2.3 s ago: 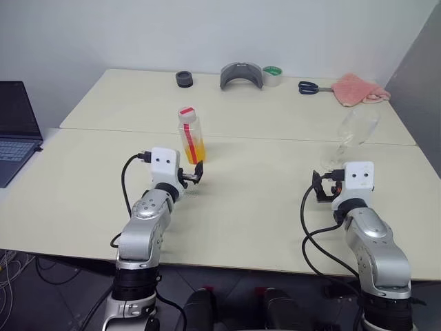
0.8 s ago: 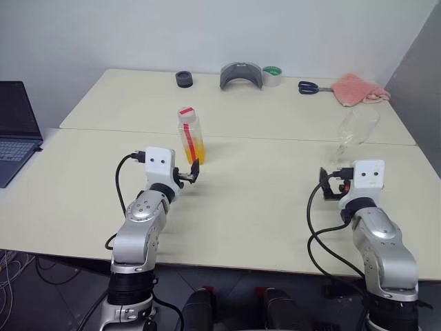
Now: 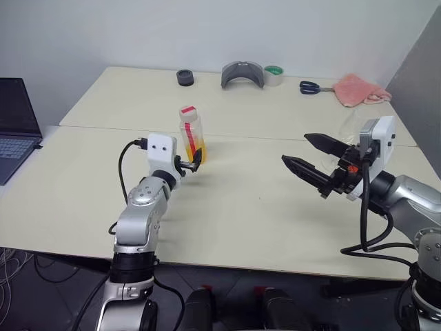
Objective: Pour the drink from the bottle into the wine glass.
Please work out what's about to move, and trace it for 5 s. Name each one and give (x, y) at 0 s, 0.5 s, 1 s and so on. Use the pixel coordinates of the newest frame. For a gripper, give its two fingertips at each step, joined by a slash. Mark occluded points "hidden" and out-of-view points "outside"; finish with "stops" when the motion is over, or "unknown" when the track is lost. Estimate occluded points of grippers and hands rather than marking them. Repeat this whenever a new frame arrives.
left gripper: (165, 146)/(201, 148) (175, 134)/(209, 135) (179, 125)/(213, 126) (178, 121)/(212, 122) (179, 118)/(209, 119) (182, 117)/(206, 118) (181, 118)/(207, 119) (179, 119)/(210, 121) (181, 120)/(207, 121) (183, 119)/(205, 120) (185, 119)/(206, 121)
right gripper: (282, 157)/(304, 135) (282, 158)/(305, 137) (284, 156)/(309, 136) (285, 154)/(310, 135) (286, 152)/(312, 133) (286, 150)/(312, 133) (285, 148)/(311, 130) stops

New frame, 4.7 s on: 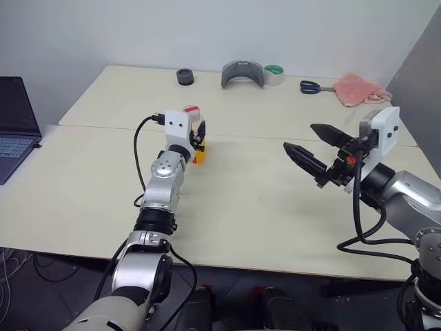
clear bottle with orange drink: (194, 137) (197, 137) (241, 138) (265, 150) (268, 154) (267, 154) (266, 155) (266, 155) (265, 154) (260, 151) (251, 153)
white bottle cap with red tape: (192, 112) (194, 112) (244, 113) (268, 123) (273, 126) (271, 126) (270, 126) (270, 126) (270, 124) (265, 119) (253, 116)
left gripper: (183, 119)/(205, 121) (186, 119)/(207, 121) (240, 120)/(258, 127) (272, 131)/(284, 142) (277, 137)/(287, 149) (277, 138)/(286, 150) (277, 139)/(286, 151) (277, 139)/(285, 151) (276, 138)/(285, 150) (273, 134)/(282, 147) (267, 133)/(274, 147)
right gripper: (283, 143)/(310, 125) (285, 146)/(311, 128) (269, 127)/(295, 108) (263, 120)/(288, 104) (252, 125)/(276, 107) (249, 128)/(275, 109) (246, 132)/(274, 111) (248, 126)/(272, 111) (250, 120)/(265, 111) (244, 118)/(256, 106) (233, 119)/(237, 102)

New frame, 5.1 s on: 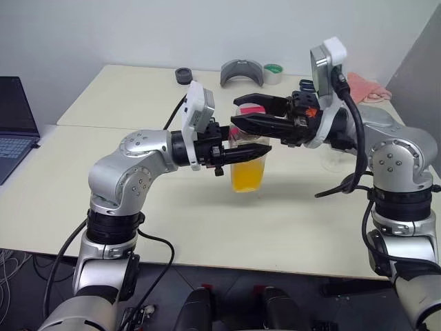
clear bottle with orange drink: (249, 153) (251, 155) (254, 157) (256, 156) (258, 156) (260, 158) (259, 163) (255, 162) (257, 158) (260, 155) (261, 157)
white bottle cap with red tape: (251, 115) (253, 120) (257, 126) (260, 125) (262, 125) (266, 126) (264, 131) (259, 131) (261, 127) (265, 124) (266, 125)
left gripper: (266, 133)/(272, 148) (266, 135)/(273, 149) (267, 138)/(276, 152) (269, 138)/(277, 152) (271, 138)/(279, 152) (274, 141)/(282, 155) (275, 148)/(282, 162) (271, 147)/(278, 161) (270, 143)/(278, 157) (271, 140)/(279, 154) (273, 141)/(281, 155)
right gripper: (230, 119)/(233, 101) (242, 122)/(254, 101) (249, 121)/(278, 101) (248, 120)/(272, 104) (246, 120)/(266, 107) (246, 123)/(260, 111) (246, 137)/(251, 117) (257, 142)/(266, 113) (252, 131)/(275, 106) (239, 117)/(266, 103) (242, 117)/(259, 107)

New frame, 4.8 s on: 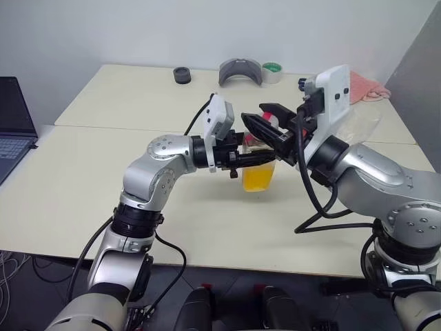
white bottle cap with red tape: (265, 123) (268, 128) (268, 133) (267, 133) (266, 124) (267, 118) (267, 118) (267, 119) (267, 118) (265, 118) (256, 117)
left gripper: (271, 140)/(280, 154) (276, 143)/(283, 158) (276, 149)/(283, 164) (275, 149)/(282, 163) (274, 141)/(282, 154) (274, 135)/(283, 148) stops
right gripper: (241, 114)/(259, 105) (243, 123)/(258, 110) (246, 138)/(250, 119) (246, 141)/(251, 118) (243, 132)/(262, 107) (241, 121)/(271, 96) (246, 117)/(277, 94) (252, 117)/(284, 94) (255, 122)/(286, 99) (257, 127)/(286, 103) (255, 128)/(284, 103)

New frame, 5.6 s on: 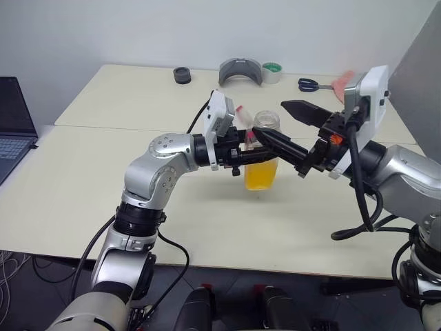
clear bottle with orange drink: (263, 152) (263, 152) (263, 152) (262, 151) (255, 147) (247, 141) (233, 132) (173, 110) (132, 114) (138, 137) (139, 137)
white bottle cap with red tape: (245, 117) (197, 130) (123, 124) (68, 163) (95, 179) (135, 183) (165, 180) (136, 172) (134, 179) (129, 182) (129, 182)
left gripper: (275, 137)/(283, 150) (275, 137)/(283, 150) (274, 137)/(283, 150) (274, 136)/(283, 149) (266, 131)/(275, 144) (255, 126)/(266, 138) (238, 114)/(253, 124) (164, 92)/(187, 95) (118, 95)/(142, 95) (124, 119)/(147, 120) (125, 121)/(148, 121)
right gripper: (252, 128)/(280, 103) (250, 128)/(278, 103) (251, 127)/(279, 103) (252, 124)/(280, 100) (252, 126)/(280, 101) (252, 128)/(280, 102) (254, 132)/(280, 104) (257, 139)/(279, 108) (253, 146)/(272, 114) (253, 145)/(274, 114) (254, 149)/(276, 118)

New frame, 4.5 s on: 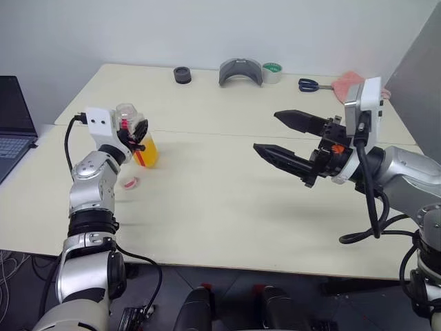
left gripper: (124, 119)/(147, 120) (125, 121)/(148, 121) (120, 124)/(154, 125) (118, 134)/(155, 135) (113, 151)/(151, 152) (137, 168)/(169, 174) (203, 156)/(223, 177) (217, 151)/(235, 177) (218, 148)/(235, 174) (215, 147)/(231, 172) (216, 150)/(232, 176)
right gripper: (253, 145)/(274, 114) (254, 149)/(276, 118) (254, 151)/(276, 120) (254, 152)/(276, 121) (253, 153)/(276, 124) (268, 164)/(294, 142) (310, 172)/(343, 163) (325, 162)/(362, 161) (326, 152)/(361, 152) (328, 145)/(355, 146) (337, 146)/(342, 147)

